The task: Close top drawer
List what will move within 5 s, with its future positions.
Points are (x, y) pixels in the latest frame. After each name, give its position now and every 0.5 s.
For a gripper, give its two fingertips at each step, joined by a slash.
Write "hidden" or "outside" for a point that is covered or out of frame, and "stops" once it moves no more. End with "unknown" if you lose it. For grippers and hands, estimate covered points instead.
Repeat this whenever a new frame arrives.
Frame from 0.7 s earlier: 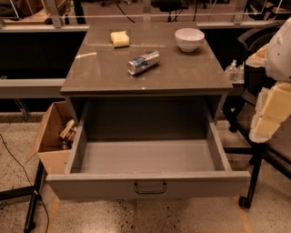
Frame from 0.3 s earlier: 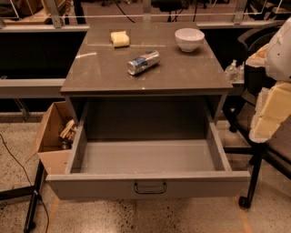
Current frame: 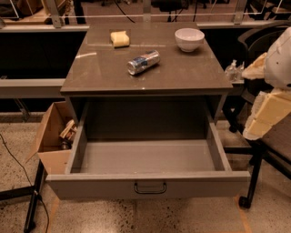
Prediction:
grey drawer with black handle: (148, 152) (148, 152) (148, 152) (148, 152) (148, 152) (148, 152) (148, 152) (148, 152) (148, 152) (148, 150) (148, 146)
robot gripper with yellow fingers: (242, 75)/(246, 136) (230, 111)/(231, 136) (226, 138)/(227, 148) (225, 161)/(227, 167) (220, 174)/(222, 179) (213, 182)/(215, 188) (206, 191)/(207, 197) (199, 192)/(200, 198) (194, 188)/(195, 193) (191, 182)/(192, 187) (191, 175)/(192, 180)

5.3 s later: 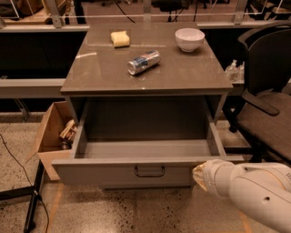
grey drawer with black handle: (148, 143) (147, 138) (147, 132) (147, 126) (147, 122) (146, 120) stops
robot gripper with yellow fingers: (193, 171)/(194, 176) (193, 162)/(194, 167) (189, 151)/(190, 156) (185, 139)/(186, 144) (182, 133)/(183, 137) (181, 129)/(182, 134) (181, 127)/(181, 132) (178, 134)/(179, 139) (178, 144)/(179, 149) (191, 135)/(192, 140) (209, 121)/(210, 126)

